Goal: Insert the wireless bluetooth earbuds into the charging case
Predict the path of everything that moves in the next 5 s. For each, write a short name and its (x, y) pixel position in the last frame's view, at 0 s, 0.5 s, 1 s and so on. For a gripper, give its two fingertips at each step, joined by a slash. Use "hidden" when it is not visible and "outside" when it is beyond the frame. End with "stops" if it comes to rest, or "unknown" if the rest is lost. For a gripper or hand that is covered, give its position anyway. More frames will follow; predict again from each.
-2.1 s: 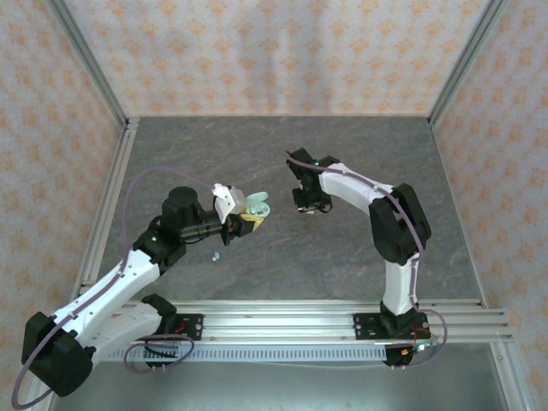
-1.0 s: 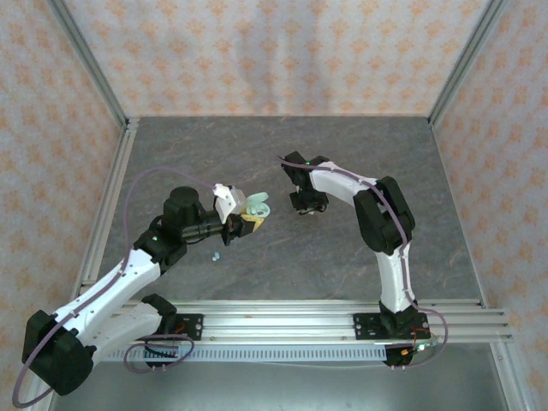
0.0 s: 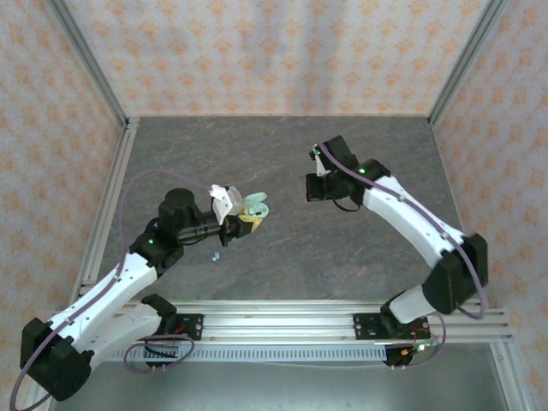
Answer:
mint green charging case: (255, 205) (255, 206) (254, 206) (254, 205) (255, 205) (255, 205) (255, 205) (255, 205) (256, 204) (264, 200) (276, 197)
mint green earbud: hidden hidden (266, 200) (262, 205) (259, 208) (259, 209) (259, 209) (260, 209) (260, 208) (269, 204) (281, 201)
robot's left gripper: (256, 210)/(259, 217) (258, 211)/(261, 218) (256, 211)/(259, 219) (256, 210)/(259, 218) (257, 209)/(260, 217) (257, 210)/(260, 218) (257, 210)/(260, 218) (257, 210)/(260, 218) (257, 209)/(260, 217) (262, 206)/(265, 213) (285, 204)/(288, 212)
robot's right gripper: (310, 190)/(311, 190) (296, 189)/(296, 189) (273, 198)/(273, 198) (268, 204)/(268, 204) (265, 207)/(266, 207) (264, 207)/(266, 206) (262, 207)/(267, 205) (262, 205)/(267, 202) (272, 202)/(277, 199) (309, 185)/(317, 185) (325, 186)/(334, 190)

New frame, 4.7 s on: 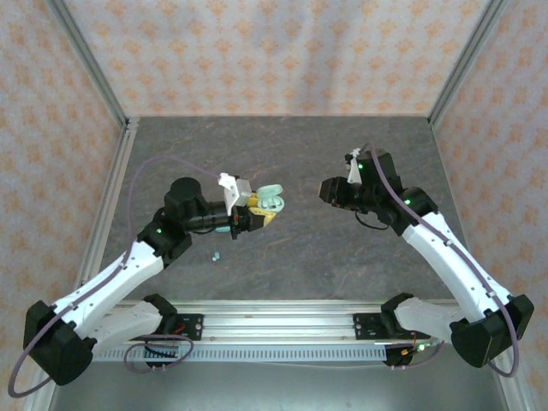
mint green charging case: (270, 198) (279, 196) (289, 195) (299, 193) (298, 193) (297, 192) (295, 190) (297, 187) (295, 190) (290, 188) (291, 185)
mint green earbud: (275, 202) (284, 201) (294, 199) (303, 198) hidden hidden hidden hidden hidden hidden hidden
robot's left gripper: (271, 203)/(274, 211) (293, 205)/(295, 212) (299, 200)/(302, 207) (300, 198)/(302, 205) (299, 196)/(302, 203) (298, 193)/(301, 200) (297, 190)/(301, 196) (278, 182)/(291, 202) (220, 185)/(243, 198) (206, 199)/(230, 205) (204, 201)/(229, 206)
robot's right gripper: (321, 190)/(329, 192) (325, 183)/(334, 187) (310, 171)/(318, 175) (301, 175)/(311, 180) (302, 182)/(312, 187) (298, 187)/(306, 196) (296, 186)/(299, 190) (298, 181)/(301, 185) (299, 189)/(304, 193) (289, 183)/(293, 187) (291, 179)/(300, 186)

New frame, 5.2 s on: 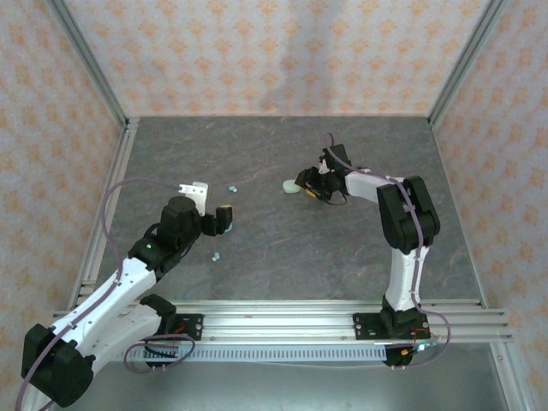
robot's left gripper: (201, 202)/(227, 207) (183, 208)/(209, 203) (170, 228)/(191, 212) (176, 234)/(197, 218) (177, 233)/(197, 217) (175, 231)/(196, 215) (174, 231)/(196, 216) (172, 233)/(194, 218) (171, 234)/(193, 219) (183, 224)/(203, 216) (200, 208)/(222, 216)
robot's right gripper: (297, 184)/(307, 190) (263, 203)/(274, 201) (225, 226)/(238, 216) (223, 235)/(233, 220) (226, 235)/(233, 224) (230, 237)/(233, 230) (225, 243)/(230, 225) (218, 237)/(223, 219) (216, 236)/(220, 217) (238, 224)/(249, 208) (261, 209)/(280, 203)

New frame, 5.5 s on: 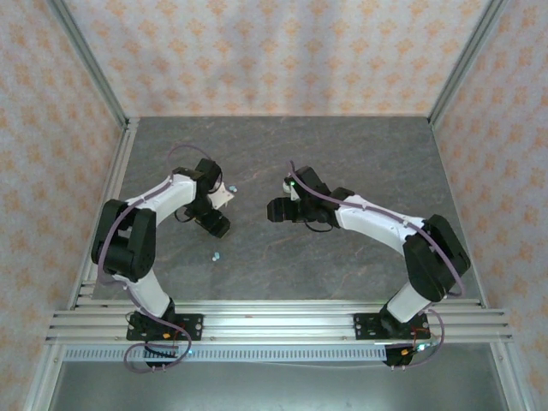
blue charging case: hidden hidden (234, 212) (268, 212) (292, 208) (290, 200) (286, 188) (285, 182) (286, 182) (287, 182) (281, 193)
robot's left gripper: (203, 220)/(221, 233) (206, 226)/(218, 236) (219, 219)/(225, 226) (267, 212)/(271, 221) (287, 209)/(291, 218) (278, 193)/(288, 213) (267, 178)/(281, 199) (281, 174)/(290, 189) (282, 173)/(286, 182) (284, 177)/(288, 185) (278, 191)/(280, 200)
robot's right gripper: (272, 213)/(292, 212) (273, 213)/(293, 213) (288, 205)/(306, 212) (279, 201)/(292, 210) (287, 204)/(294, 209) (290, 203)/(293, 206) (290, 178)/(291, 183) (287, 173)/(287, 178) (285, 170)/(284, 176) (285, 166)/(285, 180) (301, 181)/(311, 175)

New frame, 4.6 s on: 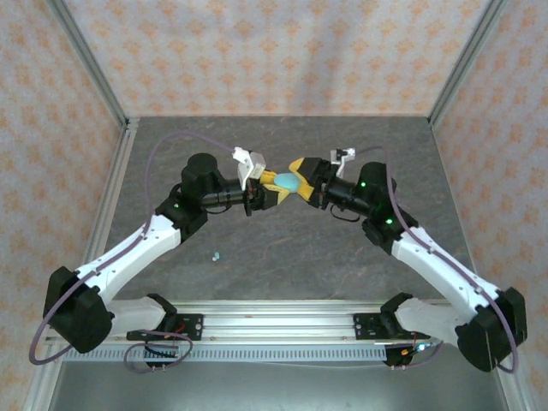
blue charging case: (287, 182) (280, 195) (279, 200) (277, 198) (277, 198) (278, 198) (273, 198) (267, 199) (257, 202) (247, 206) (243, 207)
robot's left gripper: (283, 181)/(287, 189) (278, 193)/(280, 203) (276, 201)/(277, 210) (274, 199)/(276, 208) (274, 200)/(275, 209) (275, 201)/(276, 210) (275, 201)/(276, 210) (265, 201)/(267, 210) (250, 206)/(252, 215) (240, 210)/(244, 219) (239, 212)/(243, 220)
robot's right gripper: (291, 167)/(292, 180) (293, 194)/(303, 185) (282, 211)/(291, 198) (284, 204)/(288, 199) (286, 189)/(295, 182) (286, 186)/(297, 179) (287, 187)/(299, 178) (300, 176)/(316, 172) (285, 179)/(299, 181) (246, 182)/(257, 183) (228, 180)/(239, 178)

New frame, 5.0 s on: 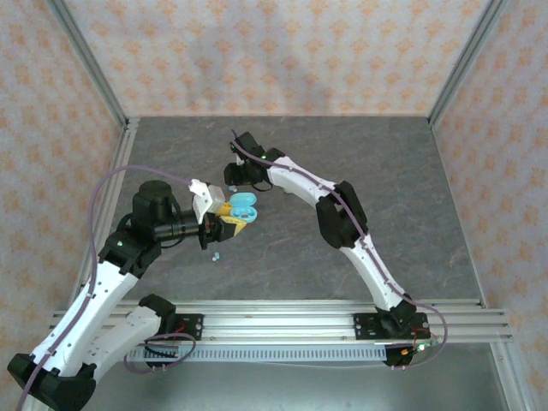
blue earbud: (233, 188) hidden hidden hidden hidden (315, 229) (308, 235) stops
robot's right gripper: (229, 180)/(239, 179) (226, 186)/(236, 184) (229, 188)/(235, 186) (239, 196)/(244, 195) (293, 212)/(299, 212) (312, 224)/(323, 227) (301, 224)/(313, 230) (306, 217)/(317, 220) (298, 229)/(308, 227) (300, 233)/(309, 230) (301, 236)/(309, 232)

